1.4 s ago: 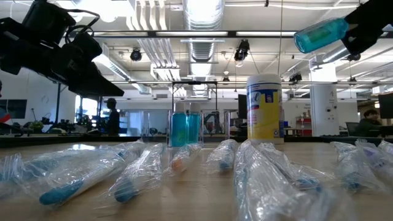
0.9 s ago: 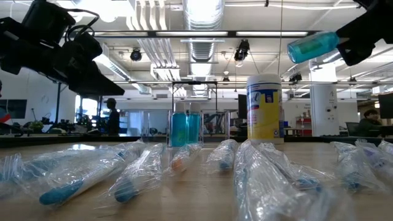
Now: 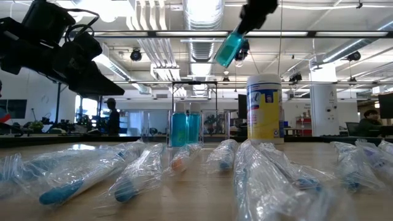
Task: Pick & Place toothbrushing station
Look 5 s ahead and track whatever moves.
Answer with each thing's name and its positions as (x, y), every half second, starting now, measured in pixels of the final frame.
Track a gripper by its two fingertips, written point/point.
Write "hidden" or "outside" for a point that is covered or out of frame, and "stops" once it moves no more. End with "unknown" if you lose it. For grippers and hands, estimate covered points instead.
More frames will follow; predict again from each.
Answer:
blue mouthwash bottle: (232, 47) (218, 60) (205, 74) (194, 86) (190, 88) (186, 86) (186, 91) (187, 107) (188, 115) (188, 121) (189, 125)
blue mouthwash bottle: (194, 125) (194, 125) (194, 125) (193, 125) (188, 125) (186, 125) (186, 125) (188, 125) stops
clear acrylic organizer: (185, 128) (185, 128) (185, 128) (184, 128) (179, 128) stops
robot's left gripper: (123, 91)/(123, 90) (121, 95)/(121, 94) (121, 96)/(121, 95) (121, 96)/(121, 95) (121, 96)/(121, 95) (121, 96)/(121, 95) (121, 96)/(121, 96) (120, 97)/(120, 97) stops
robot's right gripper: (238, 34)/(237, 37) (211, 57)/(210, 59) (203, 68)/(202, 69) (200, 77)/(198, 78) (196, 79)/(194, 80) (194, 74)/(191, 74) (194, 79)/(191, 79) (194, 96)/(190, 96) (194, 105)/(190, 105) (195, 106)/(189, 105) (204, 76)/(200, 76)

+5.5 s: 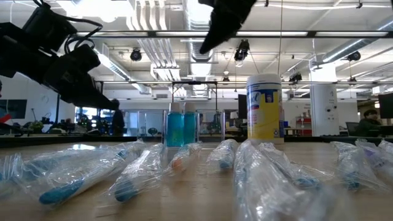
blue mouthwash bottle: (189, 125) (189, 125) (189, 125) (189, 125) (189, 125) (189, 125) (192, 125) (198, 125) stops
blue mouthwash bottle: (174, 126) (174, 126) (174, 126) (174, 126) (174, 126) (174, 126) (178, 126) (186, 126) stops
blue mouthwash bottle: (190, 125) (190, 125) (190, 125) (190, 125) (190, 125) (190, 125) (193, 125) (200, 125) stops
clear acrylic organizer: (181, 128) (181, 128) (181, 128) (181, 128) (181, 128) (181, 128) (185, 128) (192, 128) stops
robot's left gripper: (115, 106)/(115, 106) (115, 106)/(115, 106) (115, 118)/(115, 118) (114, 122)/(114, 122) (122, 115)/(122, 115) (132, 123)/(132, 123) (141, 135)/(141, 135) (152, 139)/(152, 139) stops
robot's right gripper: (202, 51)/(202, 51) (233, 61)/(233, 61) (254, 95)/(254, 95) (234, 115)/(234, 115) (237, 123)/(237, 123) (236, 130)/(236, 130) (228, 125)/(228, 125) (233, 130)/(233, 130) stops

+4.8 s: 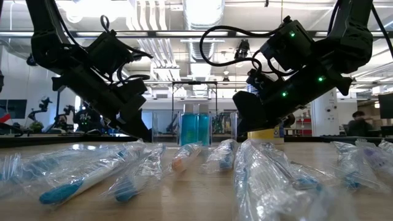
robot's left gripper: (155, 139)/(155, 139) (152, 139)/(153, 139) (146, 133)/(146, 133) (135, 116)/(135, 116) (127, 96)/(127, 96) (91, 34)/(91, 33) (79, 12)/(79, 11) (33, 80)/(35, 68) (57, 123)/(79, 105) (54, 161)/(76, 157) (39, 192)/(52, 200)
robot's right gripper: (234, 131)/(234, 131) (235, 131)/(235, 131) (249, 125)/(249, 125) (264, 94)/(264, 94) (288, 58)/(288, 58) (302, 57)/(302, 57) (321, 37)/(320, 37) (326, 27)/(326, 28) (326, 29)/(326, 29) (326, 32)/(326, 32) (326, 33)/(326, 33)

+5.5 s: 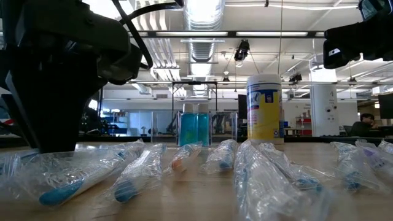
wrapped blue toothbrush: (53, 163) (50, 162) (64, 96) (112, 77) (159, 58) (169, 70) (168, 91) (169, 108) (175, 109) (180, 111) (179, 111)
wrapped blue toothbrush: (92, 174) (92, 174) (112, 171) stops
robot's left gripper: (42, 182)/(50, 187) (50, 174)/(55, 177) (104, 95)/(105, 95) outside (177, 22)/(177, 22) (169, 61)/(169, 61) (178, 78)/(179, 78) (174, 88)/(176, 87) (174, 88)/(176, 88) (172, 65)/(179, 61) outside
robot's right gripper: (326, 33)/(326, 33) (326, 33)/(326, 34) (325, 40)/(325, 40) (324, 44)/(324, 44) (324, 46)/(324, 46) (323, 33)/(323, 33) (323, 34)/(323, 34) (323, 36)/(323, 36) stops

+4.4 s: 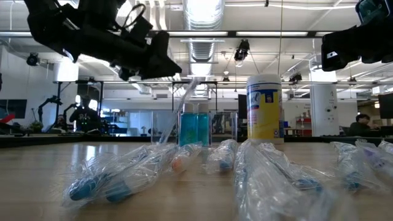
wrapped blue toothbrush: (112, 171) (112, 171) (112, 171) (112, 171) (112, 171) (112, 171) (112, 171) (112, 171) (111, 168) (66, 165) (69, 166)
robot's left gripper: (174, 72)/(181, 69) outside outside outside (135, 98)/(136, 97) (136, 138)/(152, 131) (141, 138)/(158, 131) (140, 142)/(157, 136) (140, 151)/(155, 147) (123, 150)/(132, 153) (138, 125)/(153, 119)

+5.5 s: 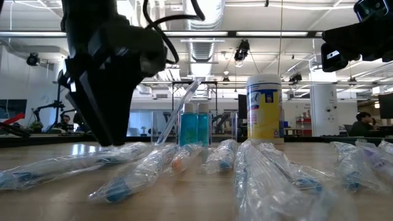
wrapped blue toothbrush: (69, 166) (69, 165) (87, 117) (107, 57) (106, 53) (105, 49) (105, 50) (103, 50) (117, 31) (142, 18) (173, 50)
wrapped blue toothbrush: (140, 174) (140, 174) (121, 178) (112, 181) stops
wrapped orange toothbrush: (184, 158) (184, 158) (191, 159) stops
robot's left gripper: (108, 147)/(121, 147) (104, 182)/(111, 189) (108, 128)/(108, 128) (134, 9)/(133, 9) (118, 10)/(118, 10) (106, 32)/(106, 32) (105, 43)/(105, 43) (105, 46)/(105, 46) (116, 20)/(116, 20) outside (185, 39)/(185, 39)
robot's right gripper: (323, 35)/(323, 35) (323, 34)/(323, 34) (323, 39)/(323, 39) (323, 45)/(323, 45) (320, 41)/(320, 41) (320, 36)/(320, 36) (319, 23)/(319, 23) (319, 23)/(319, 23) (313, 28)/(313, 28) stops

